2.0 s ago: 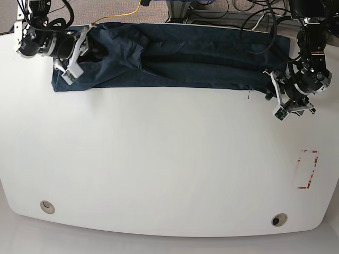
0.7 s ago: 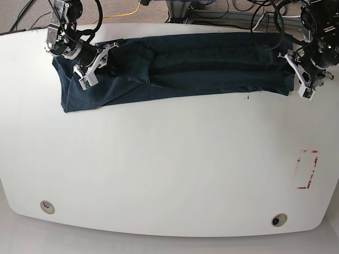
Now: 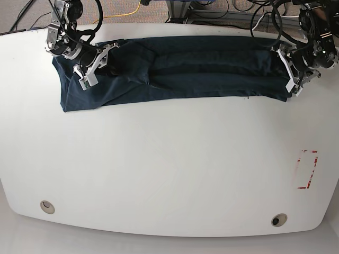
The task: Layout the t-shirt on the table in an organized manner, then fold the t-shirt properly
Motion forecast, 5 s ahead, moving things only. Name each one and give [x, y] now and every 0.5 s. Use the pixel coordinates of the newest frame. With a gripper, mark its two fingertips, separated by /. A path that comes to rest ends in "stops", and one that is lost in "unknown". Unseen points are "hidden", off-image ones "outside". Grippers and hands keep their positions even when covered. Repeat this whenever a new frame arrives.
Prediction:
dark blue t-shirt: [171, 70] [173, 78] stops
robot's left gripper: [285, 76]/[273, 70] [293, 93]/[281, 87] [307, 103]/[294, 96] [305, 116]/[292, 111] [294, 113]/[281, 109] [287, 116]/[275, 111] [278, 114]/[278, 114] [282, 117]/[282, 117] [288, 100]/[288, 99] [290, 85]/[290, 85] [316, 93]/[301, 88]

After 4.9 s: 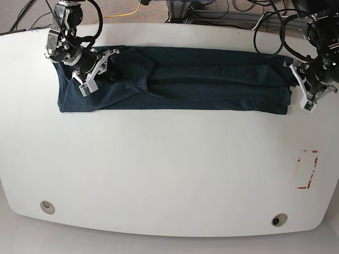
dark blue t-shirt: [173, 80] [173, 80] [173, 80] [173, 80] [173, 80] [168, 80] [155, 81] [148, 82] [145, 82] [143, 82] [142, 82]
robot's left gripper: [305, 93]/[294, 89] [304, 93]/[290, 91] [292, 95]/[278, 93] [281, 96]/[273, 94] [275, 93]/[273, 92] [261, 95]/[260, 94] [221, 91]/[220, 90] [190, 102]/[189, 101] [175, 100]/[174, 99] [169, 96]/[168, 95] [161, 106]/[153, 94]

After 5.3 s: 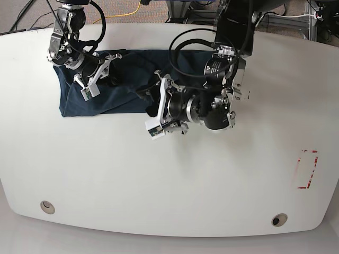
robot's left gripper: [145, 113]/[137, 98] [190, 120]/[181, 108] [196, 101]/[195, 100] [181, 85]/[179, 82] [149, 82]/[148, 80] [192, 104]/[190, 102] [218, 93]/[216, 92] [212, 83]/[210, 81] [216, 84]/[215, 82] [221, 90]/[220, 88] [219, 92]/[218, 90]
robot's right gripper: [118, 81]/[114, 82] [118, 81]/[114, 82] [119, 82]/[115, 83] [119, 82]/[115, 83] [120, 82]/[116, 83] [119, 82]/[115, 84] [120, 84]/[116, 85] [122, 84]/[114, 87] [82, 110]/[57, 112] [64, 95]/[49, 87] [86, 101]/[72, 95]

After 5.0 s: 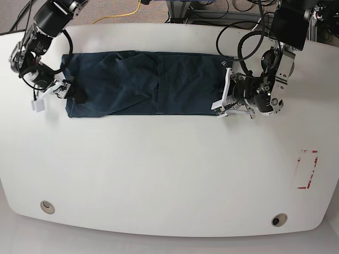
dark blue t-shirt: [147, 84] [147, 81] [140, 82] [131, 86] [135, 87] [138, 89] [138, 90] [137, 91] [137, 91] [137, 91] [141, 92]
robot's left gripper: [219, 92]/[218, 90] [218, 92]/[217, 91] [207, 94]/[206, 92] [182, 93]/[181, 91] [172, 94]/[171, 92] [164, 93]/[164, 91] [164, 93]/[163, 91] [164, 94]/[163, 92] [164, 95]/[163, 93] [164, 95]/[164, 93] [167, 98]/[166, 97]
robot's right gripper: [86, 101]/[72, 95] [97, 98]/[86, 94] [84, 83]/[83, 83] [92, 93]/[90, 93] [116, 100]/[115, 100] [135, 104]/[133, 106] [144, 105]/[138, 110] [162, 99]/[143, 116] [125, 102]/[105, 117] [122, 96]/[104, 107] [148, 92]/[133, 105]

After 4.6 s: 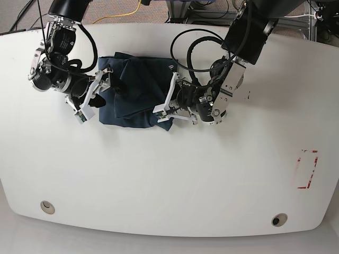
dark blue t-shirt: [137, 91] [141, 92] [144, 94] [143, 94] [143, 94] [143, 94] [142, 92] [142, 89] [146, 87] [157, 87] [162, 87]
robot's left gripper: [164, 95]/[164, 93] [170, 102]/[169, 100] [186, 133]/[184, 131] [239, 173]/[237, 172] [238, 169]/[236, 168] [176, 130]/[175, 128] [149, 107]/[148, 105] [172, 81]/[171, 79] [189, 95]/[188, 93] [195, 123]/[194, 121] [185, 108]/[184, 106]
robot's right gripper: [125, 93]/[106, 103] [149, 92]/[134, 105] [149, 92]/[134, 105] [181, 81]/[167, 97] [164, 92]/[149, 107] [111, 117]/[94, 130] [134, 117]/[125, 124] [123, 104]/[114, 110] [129, 86]/[120, 92] [138, 91]/[128, 97] [126, 79]/[117, 85]

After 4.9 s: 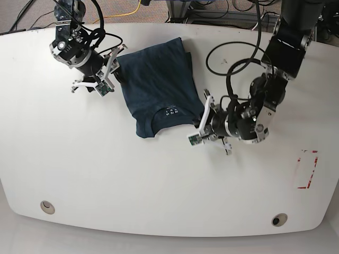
dark blue t-shirt: [160, 87] [168, 88] [177, 89] [183, 88] [183, 89] [210, 93] [261, 100] [300, 104] [325, 104] [329, 101] [332, 99]
robot's left gripper: [192, 124]/[191, 122] [188, 97]/[187, 95] [196, 103]/[195, 101] [163, 106]/[162, 104] [137, 89]/[136, 87] [175, 92]/[174, 90] [241, 108]/[239, 106] [278, 105]/[276, 104] [304, 101]/[302, 100] [306, 91]/[305, 90] [287, 125]/[286, 124]
robot's right gripper: [125, 83]/[116, 90] [136, 75]/[127, 82] [166, 71]/[157, 79] [125, 86]/[115, 93] [85, 96]/[75, 101] [87, 95]/[77, 100] [90, 94]/[80, 99] [91, 94]/[81, 100] [91, 95]/[81, 100] [90, 97]/[80, 102] [88, 124]/[77, 129]

